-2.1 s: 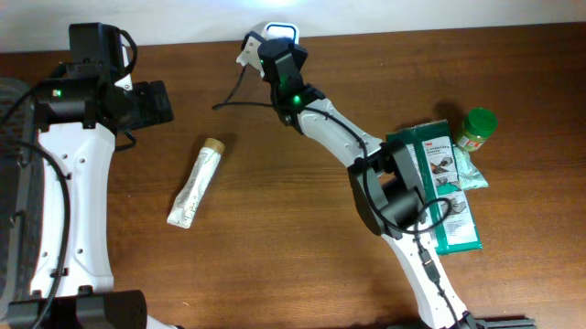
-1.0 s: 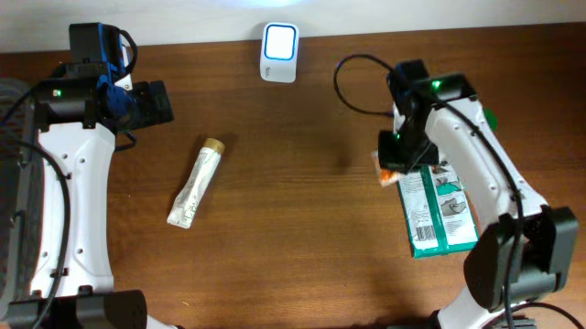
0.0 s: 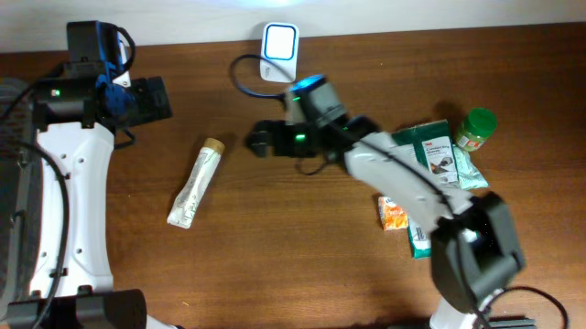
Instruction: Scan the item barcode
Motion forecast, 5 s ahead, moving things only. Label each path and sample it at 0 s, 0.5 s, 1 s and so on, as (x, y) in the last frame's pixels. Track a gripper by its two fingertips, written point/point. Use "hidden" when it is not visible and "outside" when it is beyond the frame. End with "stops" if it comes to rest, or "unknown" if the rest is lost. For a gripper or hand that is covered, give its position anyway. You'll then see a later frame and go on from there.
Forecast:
white tube with gold cap: (196, 184) (196, 184) (202, 192) (247, 200) (273, 198) (277, 196) (277, 196) (269, 201) (269, 201) (271, 199) (274, 191)
robot's left gripper: (102, 116)/(156, 102) (56, 105)/(113, 83) (57, 107)/(114, 85) (83, 107)/(137, 86) (130, 116)/(178, 101) stops
robot's right gripper: (248, 142)/(283, 143) (175, 178)/(213, 179) (201, 185)/(201, 185) (264, 198)/(264, 198) (268, 194)/(282, 190) (308, 166)/(322, 160) (275, 212)/(275, 212) (263, 220)/(263, 220) (278, 196)/(296, 192) (264, 221)/(279, 220) (276, 211)/(277, 211)

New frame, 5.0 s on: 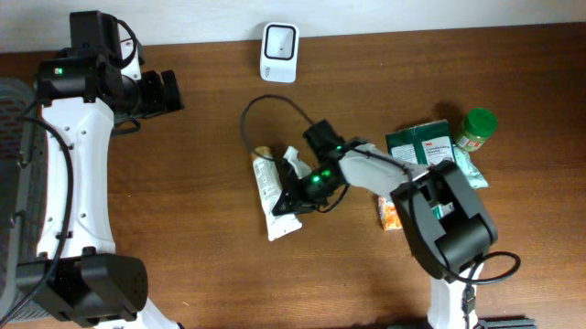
white tube with gold cap: (274, 195) (281, 136) (289, 78) (297, 20) (294, 33) (296, 36) (332, 40) (413, 101) (419, 157) (419, 189) (421, 192)
robot's right gripper: (276, 213)/(276, 213) (295, 181)/(295, 181) (321, 162)/(321, 162) (313, 63)/(313, 63) (314, 57)/(315, 57) (312, 62)/(312, 62) (348, 65)/(349, 65) (423, 127)/(423, 127) (417, 182)/(417, 182) (410, 203)/(439, 202) (366, 153)/(392, 150)

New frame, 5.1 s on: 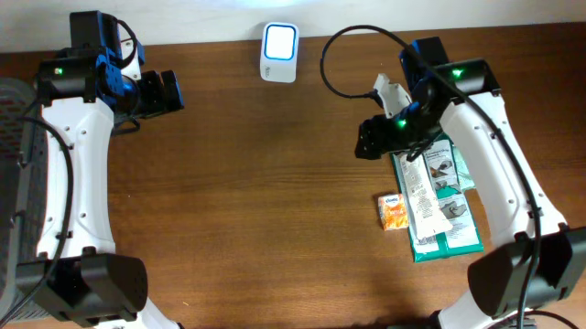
robot's left gripper: (129, 113)/(177, 98) (128, 111)/(177, 96) (128, 111)/(176, 96) (128, 111)/(176, 95) (128, 111)/(176, 95) (128, 111)/(177, 95) (128, 111)/(176, 96) (130, 99)/(179, 87) (143, 190)/(196, 190) (155, 212)/(208, 217) (154, 212)/(207, 217)
robot's right gripper: (359, 152)/(387, 148) (377, 159)/(423, 146) (416, 190)/(472, 168) (446, 138)/(513, 128) (409, 192)/(460, 183) (397, 201)/(444, 191) stops

